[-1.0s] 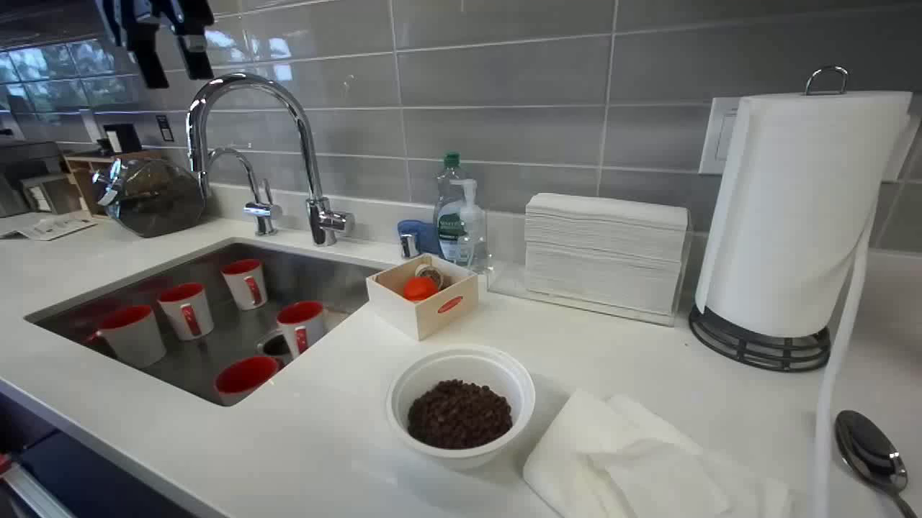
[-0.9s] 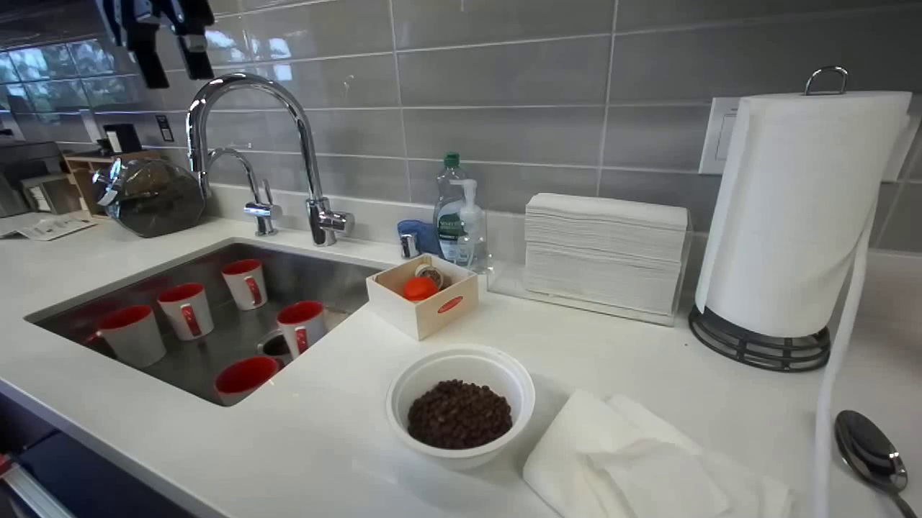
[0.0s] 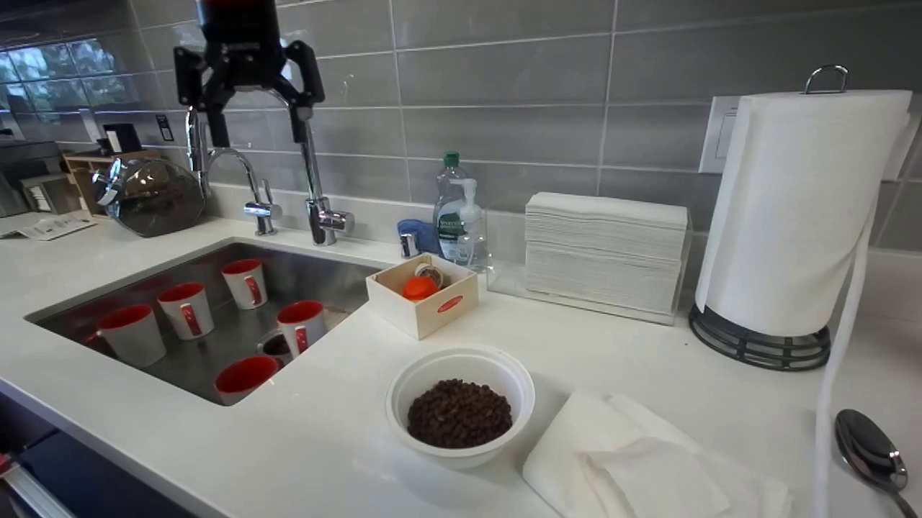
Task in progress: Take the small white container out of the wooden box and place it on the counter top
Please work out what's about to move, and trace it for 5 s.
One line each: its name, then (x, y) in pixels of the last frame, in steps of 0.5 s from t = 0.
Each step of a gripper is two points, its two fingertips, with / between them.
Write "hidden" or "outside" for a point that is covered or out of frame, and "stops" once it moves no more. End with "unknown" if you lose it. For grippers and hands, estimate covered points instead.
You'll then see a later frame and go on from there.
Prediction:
small white container: (428, 276) (428, 276) (428, 276) (428, 276) (428, 276) (428, 276) (428, 278) (427, 276) (426, 272) (425, 268) (420, 252)
gripper: (300, 142)/(227, 146) (376, 194)/(311, 206) (424, 221)/(371, 233) (440, 239)/(391, 250) (436, 250)/(406, 257) (431, 265)/(417, 268) (431, 267)/(419, 270) (439, 270)/(408, 276) (432, 275)/(416, 278) (434, 267)/(420, 271) (432, 252)/(417, 254)

